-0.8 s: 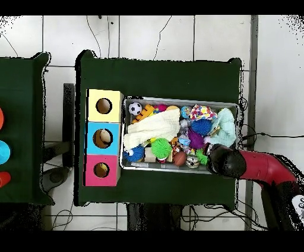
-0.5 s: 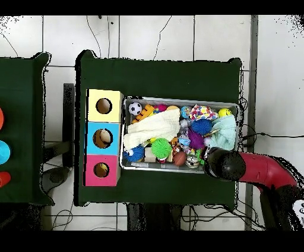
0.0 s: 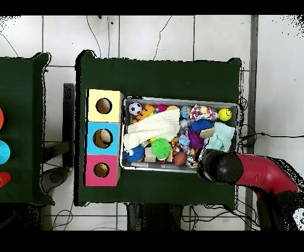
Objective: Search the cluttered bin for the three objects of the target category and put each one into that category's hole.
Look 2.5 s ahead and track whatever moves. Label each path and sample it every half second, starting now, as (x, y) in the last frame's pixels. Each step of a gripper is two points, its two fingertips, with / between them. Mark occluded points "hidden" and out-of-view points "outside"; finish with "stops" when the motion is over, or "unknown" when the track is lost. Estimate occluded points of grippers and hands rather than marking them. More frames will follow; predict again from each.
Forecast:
light blue cloth: (219, 140) (214, 145) (210, 149) (208, 148) (205, 145) (203, 143)
wooden block: (207, 133) (201, 134) (196, 136) (194, 136) stops
gripper: (206, 155)/(206, 155) (205, 157)/(205, 157) (209, 158)/(209, 158) (211, 155)/(211, 155) (205, 142)/(205, 142) (196, 140)/(199, 140)

